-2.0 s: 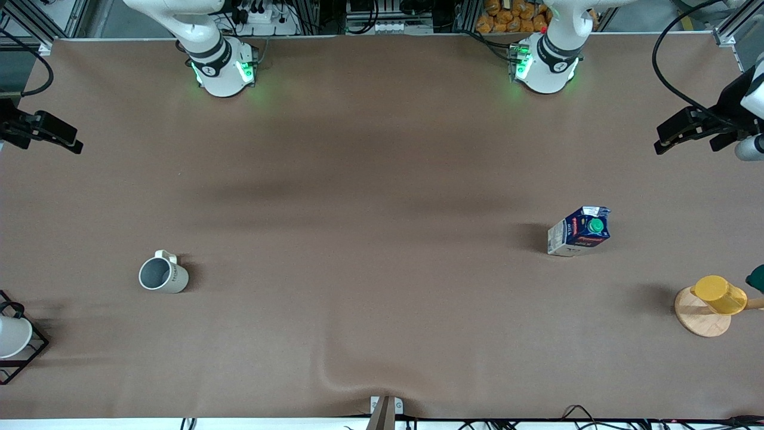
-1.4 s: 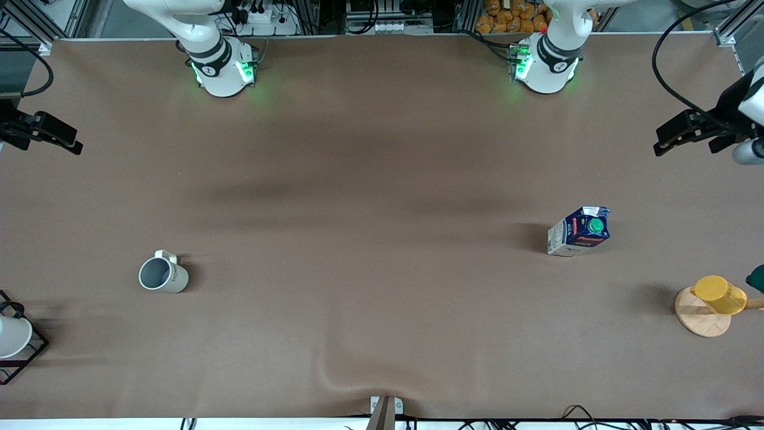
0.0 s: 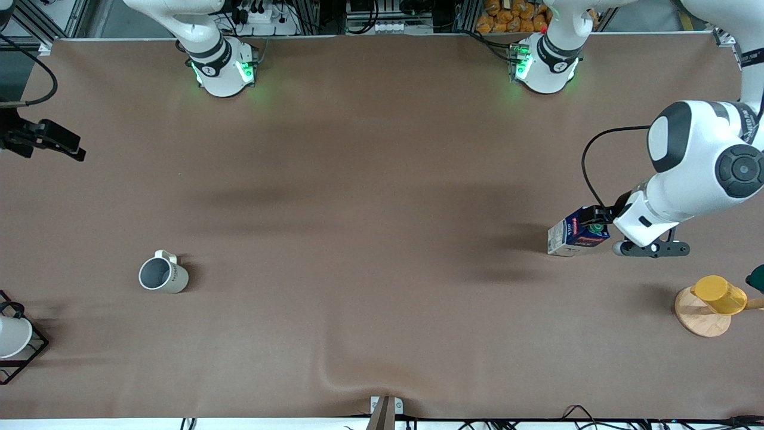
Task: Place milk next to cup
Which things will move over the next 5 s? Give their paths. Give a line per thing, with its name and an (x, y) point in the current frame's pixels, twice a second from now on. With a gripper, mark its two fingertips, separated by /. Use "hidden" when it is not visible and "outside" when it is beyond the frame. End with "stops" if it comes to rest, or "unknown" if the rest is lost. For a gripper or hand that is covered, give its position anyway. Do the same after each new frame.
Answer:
blue and white milk carton: (579, 232) (579, 232) (579, 232) (581, 232) (589, 228) (599, 211) (604, 206) (595, 206) (593, 206) (588, 200) (580, 192)
light grey cup with handle: (164, 274) (164, 274) (164, 274) (164, 274) (164, 274) (164, 274) (164, 274) (166, 274) (170, 281) (214, 282) (278, 268)
robot's left gripper: (583, 229)/(621, 230) (577, 233)/(614, 234) (576, 232)/(611, 233) (582, 233)/(601, 233) (598, 224)/(615, 224) (607, 209)/(625, 209) (611, 203)/(629, 203) (601, 204)/(620, 203) (600, 201)/(619, 201) (597, 197)/(616, 198) (585, 189)/(604, 190)
robot's right gripper: (34, 154)/(82, 157) (57, 195)/(102, 198) (86, 227)/(126, 229) (97, 246)/(135, 246) (115, 256)/(150, 256) (124, 271)/(158, 270) (133, 274)/(161, 272) (146, 274)/(149, 274) (148, 283)/(150, 283) (189, 289)/(191, 289) (266, 273)/(268, 272)

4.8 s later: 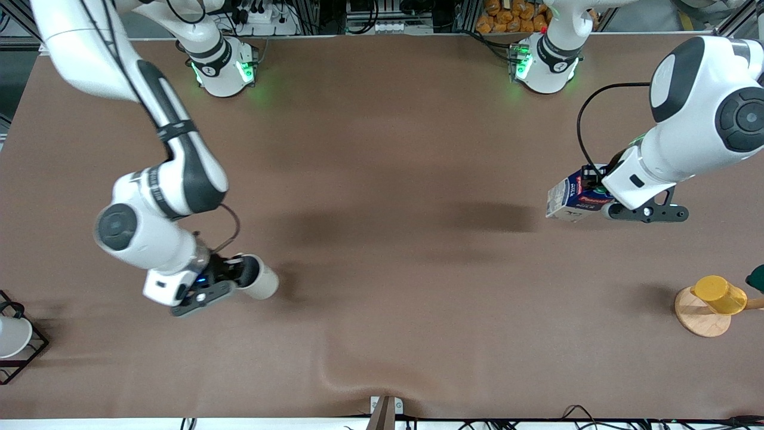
blue and white milk carton: (580, 193) (580, 190) (570, 183) (559, 176) (546, 170) (526, 167) (485, 165) (445, 172) (422, 186) (414, 189) (407, 192)
light grey cup with handle: (254, 276) (323, 253) (350, 242) (377, 232) (393, 229) stops
robot's left gripper: (586, 191)/(604, 192) (585, 188)/(603, 189) (578, 183)/(596, 184) (571, 172)/(588, 173) (553, 169)/(570, 169) (534, 166)/(551, 166) (490, 162)/(507, 161) (439, 166)/(455, 165) (416, 180)/(432, 180) (407, 187)/(423, 188) (395, 193)/(411, 194)
robot's right gripper: (237, 282)/(239, 281) (305, 256)/(307, 255) (349, 232)/(351, 231) (372, 222)/(373, 222) (374, 236)/(378, 234) (355, 248)/(381, 233) (263, 260)/(302, 248) (161, 214)/(206, 206) (73, 173)/(121, 172) (40, 151)/(87, 158) (40, 148)/(88, 155)

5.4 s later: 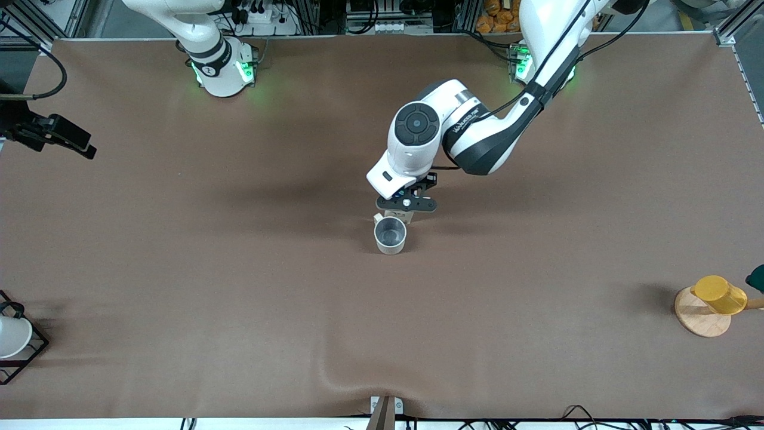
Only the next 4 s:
robot's left gripper: (393, 194)/(409, 195) (391, 195)/(407, 195) (383, 195)/(410, 196) (376, 194)/(413, 194) (452, 189)/(495, 180) (556, 196)/(599, 178) (615, 193)/(659, 179) (645, 182)/(693, 175) (644, 172)/(693, 165)

